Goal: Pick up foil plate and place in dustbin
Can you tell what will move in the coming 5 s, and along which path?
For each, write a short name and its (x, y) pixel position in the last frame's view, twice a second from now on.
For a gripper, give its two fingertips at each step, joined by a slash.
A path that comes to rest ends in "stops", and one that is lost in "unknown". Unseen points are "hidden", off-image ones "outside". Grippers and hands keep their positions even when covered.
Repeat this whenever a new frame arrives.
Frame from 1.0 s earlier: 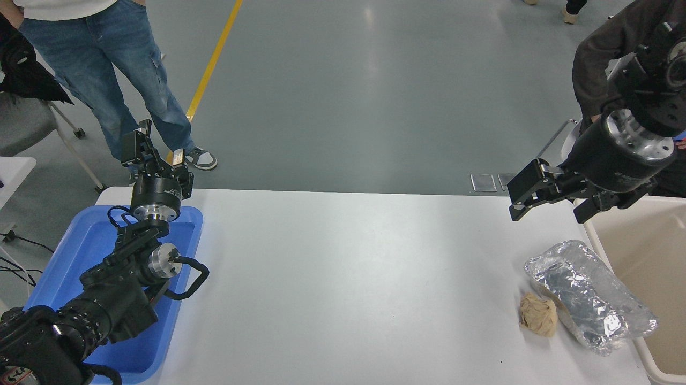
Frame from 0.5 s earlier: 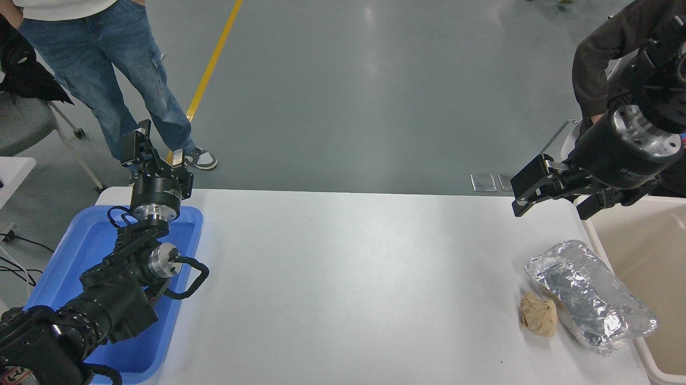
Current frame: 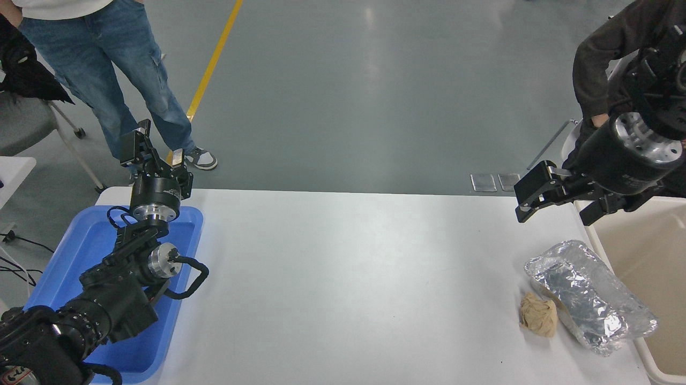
crumpled foil plate: (588, 295) (588, 295) (588, 295) (588, 295) (586, 296) (585, 278) (608, 230) (624, 190) (632, 168) (669, 177) (682, 224)
robot's right gripper: (529, 220)/(589, 223) (587, 247)/(645, 246) (596, 259)/(646, 252) (596, 281)/(644, 272) (607, 284)/(611, 283) (607, 275)/(607, 275) (634, 215)/(634, 215) (661, 165)/(661, 165) (681, 138)/(681, 138) outside outside

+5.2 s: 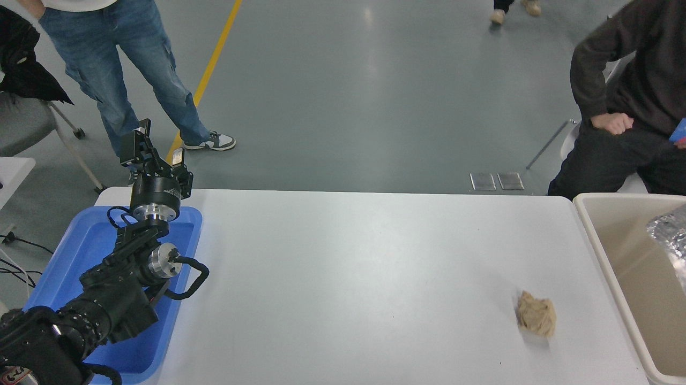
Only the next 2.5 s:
crumpled foil plate: (685, 248) (677, 273) hidden hidden hidden hidden
robot's right gripper: outside outside outside (628, 236)/(682, 241) (547, 229)/(594, 221) (497, 233)/(550, 231)

